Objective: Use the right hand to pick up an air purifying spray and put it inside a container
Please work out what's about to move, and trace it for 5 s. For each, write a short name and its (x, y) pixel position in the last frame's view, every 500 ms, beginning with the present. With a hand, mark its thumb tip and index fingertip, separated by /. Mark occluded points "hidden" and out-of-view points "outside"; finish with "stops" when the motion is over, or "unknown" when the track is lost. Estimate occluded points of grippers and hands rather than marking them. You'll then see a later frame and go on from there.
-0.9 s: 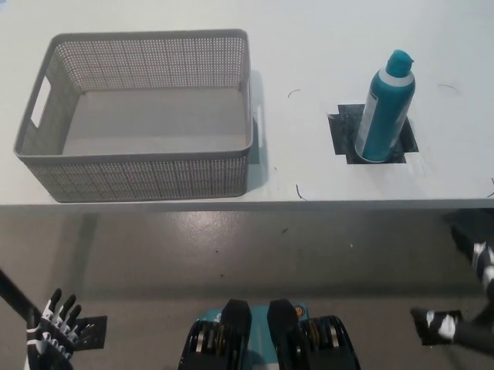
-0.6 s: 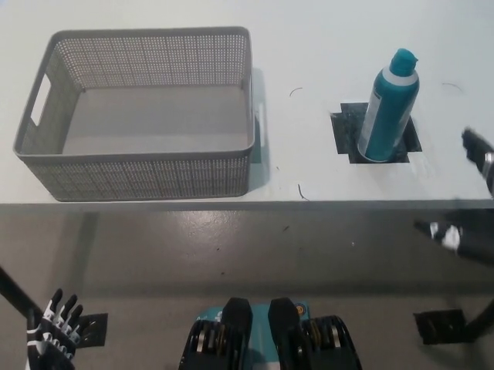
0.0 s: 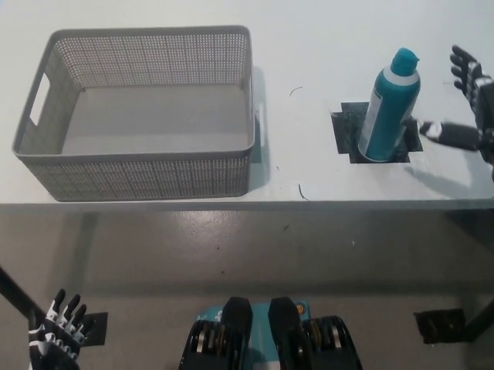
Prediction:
teal spray can: (389, 108) (389, 108) (391, 107) (420, 41) (437, 2) hidden (163, 10) (180, 42) (211, 106) (211, 111) (208, 113)
left robot hand: (33, 311)/(63, 290) (58, 301)/(64, 287) (67, 295)/(69, 280) (73, 295)/(74, 279) (75, 295)/(77, 280) (74, 297)/(78, 282) (68, 296)/(84, 281) (70, 294)/(85, 280) (55, 299)/(84, 284) (54, 304)/(84, 289) (52, 304)/(82, 290)
right robot hand: (421, 129)/(454, 48) (375, 119)/(421, 59) (360, 137)/(402, 102) (405, 51)/(446, 38) (432, 0)/(472, 0) outside (139, 6)/(183, 2) (144, 25)/(193, 7) (154, 3)/(223, 0) (241, 62)/(311, 33) (382, 244)/(426, 164)

